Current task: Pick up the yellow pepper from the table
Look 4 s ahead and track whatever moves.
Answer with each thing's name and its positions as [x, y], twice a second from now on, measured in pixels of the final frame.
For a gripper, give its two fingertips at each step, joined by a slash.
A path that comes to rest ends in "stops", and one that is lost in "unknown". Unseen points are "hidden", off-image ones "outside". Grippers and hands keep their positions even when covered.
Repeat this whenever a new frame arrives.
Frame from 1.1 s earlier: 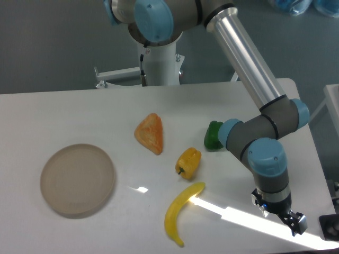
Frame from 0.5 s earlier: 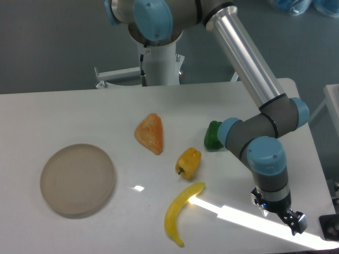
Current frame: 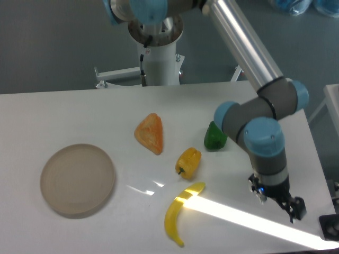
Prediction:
yellow pepper: [189, 163] [189, 163] [189, 163] [189, 163] [189, 163] [189, 163] [193, 163] [199, 163] [204, 162]
gripper: [294, 221]/[266, 203] [275, 169]/[246, 155] [241, 153]/[213, 140] [225, 154]/[199, 142] [214, 162]/[189, 149] [207, 162]/[183, 148] [202, 164]/[184, 154] [199, 163]/[188, 157] [216, 160]/[206, 155]

